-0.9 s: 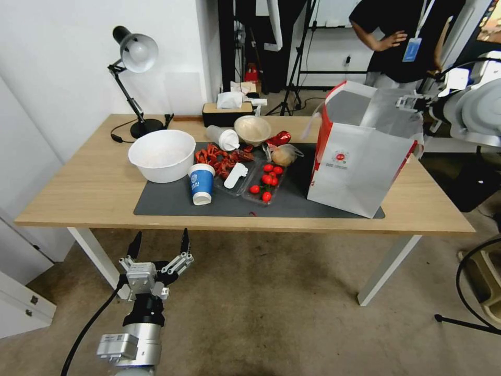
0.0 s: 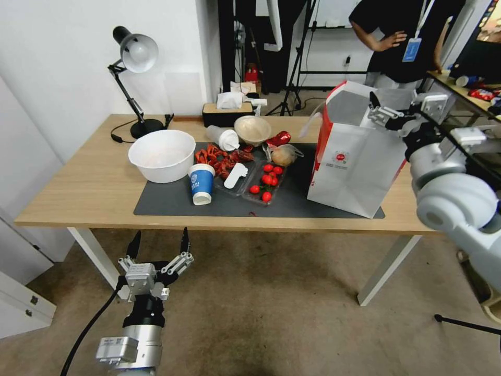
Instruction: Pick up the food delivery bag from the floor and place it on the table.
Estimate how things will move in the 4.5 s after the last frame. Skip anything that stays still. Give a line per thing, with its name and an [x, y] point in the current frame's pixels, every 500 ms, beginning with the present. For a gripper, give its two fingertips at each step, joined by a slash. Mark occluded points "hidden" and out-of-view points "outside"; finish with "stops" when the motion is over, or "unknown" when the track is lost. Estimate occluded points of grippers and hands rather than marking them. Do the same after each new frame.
robot's left gripper: [142, 231]/[187, 228] [140, 230]/[186, 227] [136, 228]/[182, 224] [139, 228]/[185, 226] [145, 232]/[190, 231] [148, 235]/[192, 235] stops
robot's right gripper: [417, 90]/[371, 93] [405, 114]/[356, 119] [384, 154]/[337, 160] [373, 213]/[327, 214] [363, 255]/[320, 251] [359, 249]/[316, 247] [359, 243]/[317, 242] stops

